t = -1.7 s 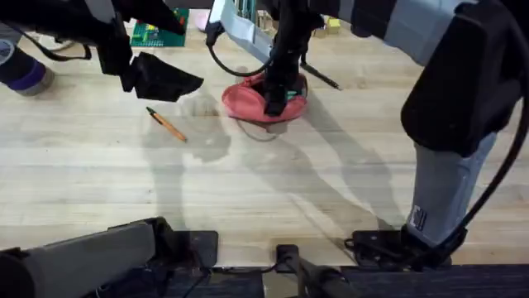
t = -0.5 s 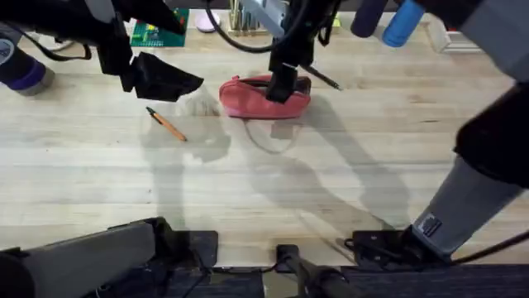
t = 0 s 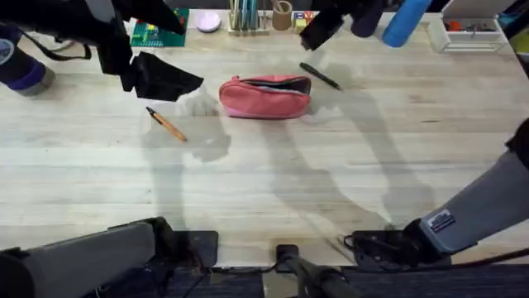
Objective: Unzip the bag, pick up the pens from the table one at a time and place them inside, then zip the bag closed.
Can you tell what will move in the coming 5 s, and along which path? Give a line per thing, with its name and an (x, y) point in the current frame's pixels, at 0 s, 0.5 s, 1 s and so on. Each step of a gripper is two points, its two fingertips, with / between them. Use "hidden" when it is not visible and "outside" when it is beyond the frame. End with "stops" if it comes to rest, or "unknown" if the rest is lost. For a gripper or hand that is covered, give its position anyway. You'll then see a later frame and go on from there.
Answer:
black pen: (320, 76) (320, 76) (320, 76) (320, 76) (320, 76) (320, 76) (320, 76) (322, 74) (324, 73) (325, 72) (327, 65)
robot's right gripper: (303, 43)/(329, 16) (324, 34)/(353, 11) (335, 30)/(365, 5) (333, 35)/(361, 11) (321, 60)/(345, 42) (317, 68)/(340, 51) (313, 78)/(334, 61) (315, 76)/(332, 62) (322, 70)/(325, 68) (323, 69)/(323, 69) (324, 65)/(324, 65)

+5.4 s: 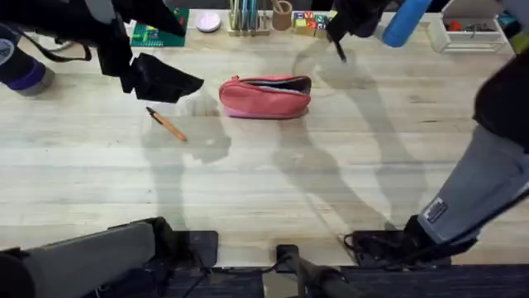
black pen: (335, 39) (338, 32) (342, 25) (333, 34) (321, 45) (318, 47) (312, 52) (304, 61) (296, 70) (290, 79) (283, 84)
robot's right gripper: (332, 37)/(332, 37) (347, 4)/(347, 4) (338, 5)/(338, 5) (325, 27)/(325, 27) (315, 43)/(315, 43) (315, 44)/(315, 43) (308, 47)/(308, 47) (305, 52)/(305, 52) (302, 54)/(302, 54) (287, 77)/(287, 77) (282, 85)/(282, 85)

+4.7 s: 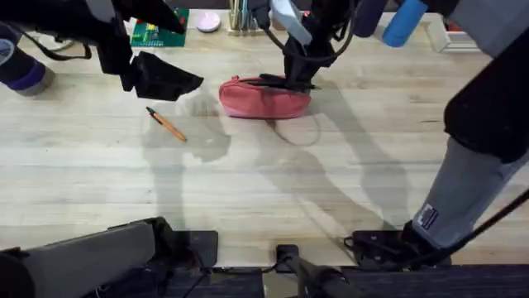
black pen: (289, 82) (279, 86) (274, 88) hidden hidden hidden hidden hidden hidden hidden hidden
robot's left gripper: (185, 31)/(201, 75) (185, 31)/(201, 75) (185, 31)/(201, 75) (185, 31)/(201, 75) (185, 31)/(201, 75) (185, 31)/(201, 75) (185, 31)/(201, 75) (174, 37)/(198, 70) (148, 65)/(185, 69) (144, 83)/(183, 72) (120, 101)/(162, 76)
robot's right gripper: (286, 81)/(285, 81) (277, 89)/(277, 89) (271, 92)/(271, 92) (277, 106)/(265, 77) (277, 107)/(266, 77) (281, 100)/(270, 67) (287, 86)/(277, 47) (292, 80)/(285, 42) stops

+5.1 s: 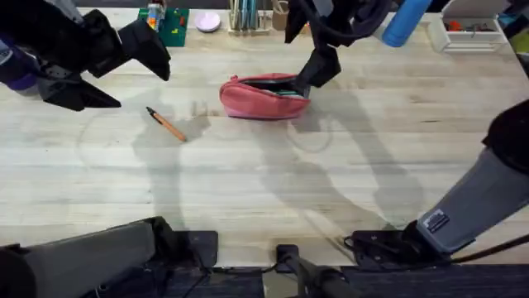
orange pen with black clip: (167, 124) (167, 124) (167, 124) (167, 124) (166, 125) (160, 128) (159, 130) (163, 76) (207, 43) (261, 18) (293, 36)
robot's left gripper: (120, 101)/(162, 75) (124, 106)/(163, 80) (140, 130)/(172, 103) (153, 146)/(182, 123) (152, 147)/(181, 123) (161, 139)/(169, 132) (165, 135)/(165, 135) (164, 96)/(164, 96) (193, 26)/(193, 26) (256, 26)/(256, 26) (284, 49)/(284, 49)
robot's right gripper: (292, 80)/(285, 41) (291, 79)/(286, 41) (291, 79)/(286, 41) (291, 79)/(286, 41) (291, 79)/(286, 41) (291, 79)/(286, 41) (291, 79)/(286, 41) (299, 62)/(298, 17) (306, 50)/(320, 14) (338, 23)/outside (350, 15)/outside

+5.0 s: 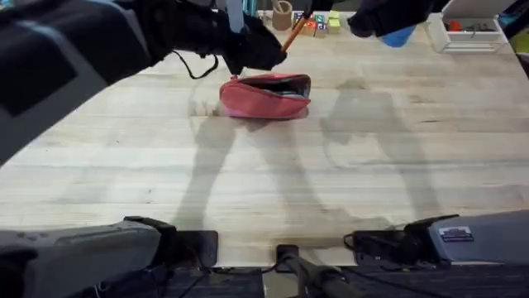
orange pen with black clip: (293, 36) (293, 57) (275, 75) (276, 87) stops
robot's left gripper: (284, 49)/(284, 49) (281, 72)/(281, 72) (267, 85)/(267, 85) (264, 91)/(264, 91) (261, 84)/(262, 90) (256, 69)/(265, 104) (256, 67)/(266, 102) (241, 32)/(260, 70) (203, 23)/(228, 55) (196, 41)/(216, 75) (166, 42)/(185, 82)

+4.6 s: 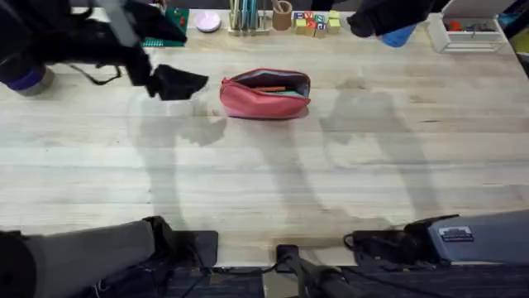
robot's left gripper: (189, 40)/(208, 75) (162, 46)/(181, 84) stops
robot's right gripper: (350, 14)/outside (344, 16)/outside (328, 28)/outside (311, 10)/outside (256, 31)/(287, 2) (232, 58)/(261, 32) (232, 58)/(260, 34) (219, 49)/(250, 25) (214, 63)/(243, 37) (206, 81)/(232, 54) (207, 86)/(232, 60)

